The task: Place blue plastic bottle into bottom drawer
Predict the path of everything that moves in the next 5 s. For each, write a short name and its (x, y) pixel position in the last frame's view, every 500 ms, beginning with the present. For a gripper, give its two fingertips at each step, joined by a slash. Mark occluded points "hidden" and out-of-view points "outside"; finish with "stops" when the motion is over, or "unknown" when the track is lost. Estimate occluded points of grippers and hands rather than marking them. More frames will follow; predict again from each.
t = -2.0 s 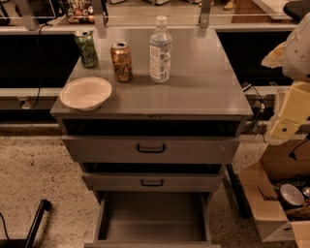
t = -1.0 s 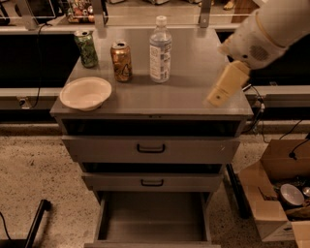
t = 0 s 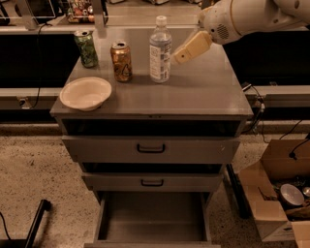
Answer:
clear plastic bottle with white cap: (160, 52) (160, 52) (160, 52) (160, 52) (158, 53) (157, 53) (161, 53) (169, 76) (173, 112) (175, 124) (175, 142)
robot gripper with cream fingers: (172, 61)/(187, 37) (160, 50)/(174, 30) (145, 46)/(161, 27) (142, 46)/(157, 29) (142, 44)/(153, 33) (145, 42)/(152, 35) (150, 42)/(156, 33) (156, 65)/(162, 52) (158, 104)/(165, 87) (161, 118)/(168, 101) (164, 138)/(171, 120)

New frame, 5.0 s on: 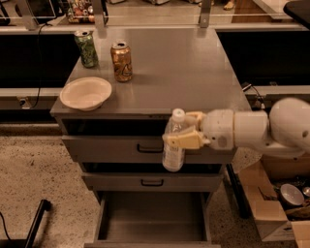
clear plastic bottle with white cap: (175, 142) (184, 155) (189, 157) (189, 170) (189, 201) (187, 205) (186, 209) (182, 219) (181, 221) (178, 222) (175, 222)
robot gripper with cream fingers: (164, 138)/(171, 120) (178, 156)/(182, 134) (183, 161)/(186, 138) (183, 174)/(186, 152) (185, 207)/(186, 186) (183, 211)/(185, 190) (182, 214)/(184, 194) (176, 222)/(181, 205) (174, 223)/(179, 208) (172, 224)/(178, 208) (170, 225)/(176, 209)

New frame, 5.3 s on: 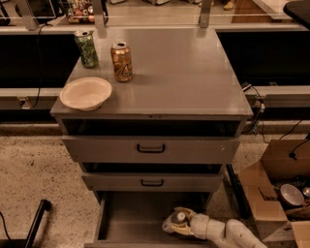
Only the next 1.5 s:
clear plastic bottle with white cap: (173, 223) (173, 227) (172, 227) (175, 229)
robot gripper with cream fingers: (169, 225)/(175, 209) (169, 240)/(184, 200) (169, 240)/(183, 200) (173, 245)/(187, 203)

